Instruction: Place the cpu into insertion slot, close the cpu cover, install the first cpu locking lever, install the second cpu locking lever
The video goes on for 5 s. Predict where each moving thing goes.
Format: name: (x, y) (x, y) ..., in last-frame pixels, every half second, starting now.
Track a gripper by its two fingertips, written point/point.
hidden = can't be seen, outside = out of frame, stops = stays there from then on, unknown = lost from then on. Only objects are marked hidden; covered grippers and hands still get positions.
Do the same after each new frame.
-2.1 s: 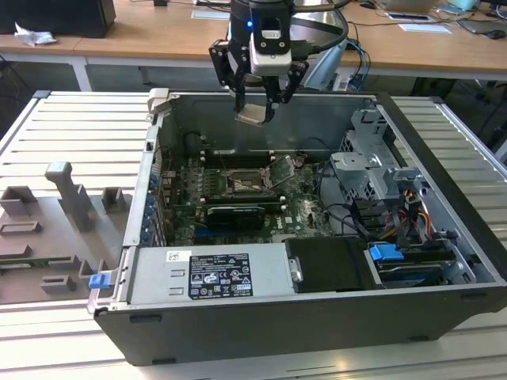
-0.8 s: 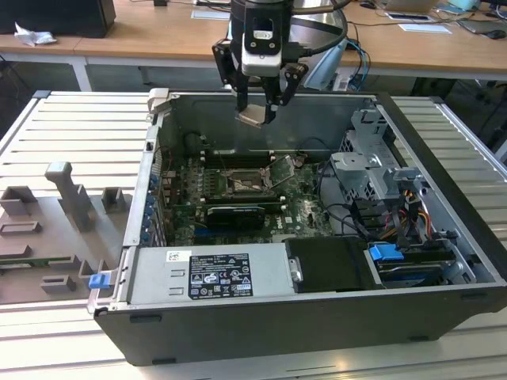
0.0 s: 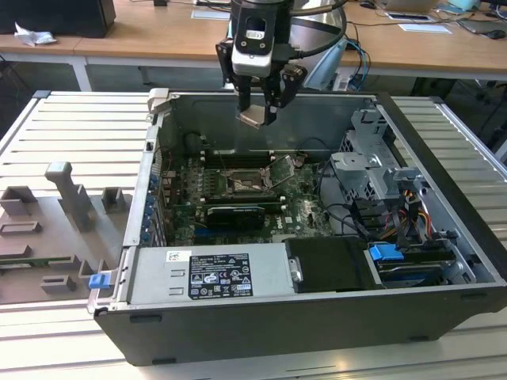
silver CPU chip: (254, 116) (254, 117) (255, 117) (255, 118) (255, 119) (255, 119) (256, 121) (256, 123) (256, 124) stops
gripper: (268, 125)/(247, 114) (268, 126)/(248, 114) (268, 127)/(248, 114) (268, 127)/(249, 114) (268, 128)/(250, 115) (268, 130)/(250, 116) (267, 132)/(251, 117) (266, 134)/(252, 119) (265, 136)/(253, 120) stops

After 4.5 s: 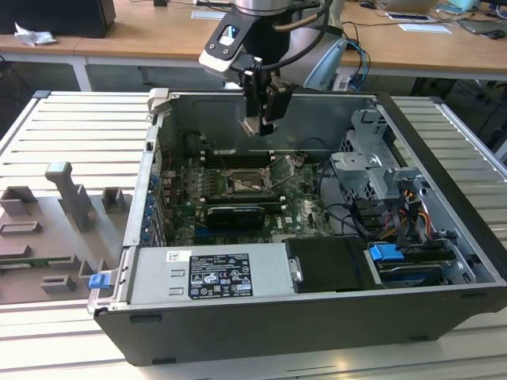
silver CPU chip: (256, 126) (256, 127) (256, 128) (256, 130) (255, 134) (255, 137) (254, 141) (254, 146) (253, 150) (253, 154) (252, 159)
gripper: (265, 137)/(254, 121) (264, 138)/(254, 122) (264, 139)/(254, 123) (264, 141)/(254, 125) (263, 143)/(254, 127) (261, 149)/(254, 132) (260, 153)/(254, 136) (259, 159)/(253, 143) (258, 163)/(254, 146) (257, 167)/(254, 151) (257, 171)/(253, 154)

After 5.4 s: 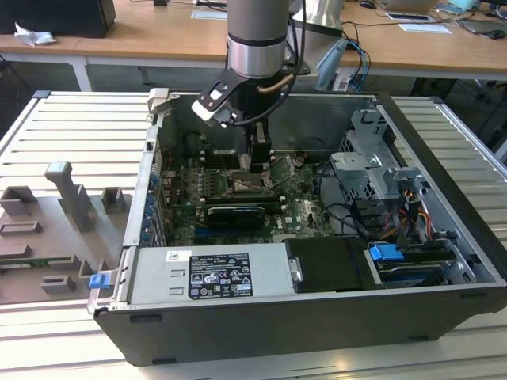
silver CPU chip: (252, 161) (251, 166) (250, 170) (249, 174) (249, 177) (248, 178) stops
gripper: (256, 175)/(253, 158) (255, 179)/(252, 163) (254, 183)/(250, 167) (252, 187)/(248, 171) (251, 188)/(248, 172) (251, 187)/(248, 171) (250, 190)/(248, 174) stops

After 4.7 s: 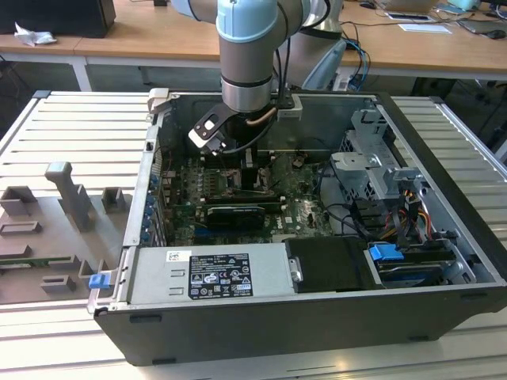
gripper: (248, 192)/(246, 176) (248, 192)/(246, 176) (248, 193)/(246, 174) (248, 192)/(246, 173) (249, 189)/(246, 171) (248, 184)/(247, 176) (248, 180)/(248, 179) stops

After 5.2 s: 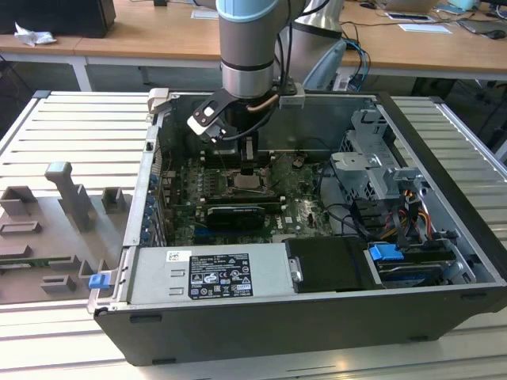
gripper: (248, 176)/(248, 176) (254, 175)/(254, 175) (255, 170)/(255, 170) (258, 163)/(258, 162) (265, 160)/(265, 160) (281, 158)/(281, 158) (287, 159)/(287, 158) (293, 160)/(293, 159) (298, 160)/(298, 160) (299, 164)/(299, 164) (292, 165)/(292, 165)

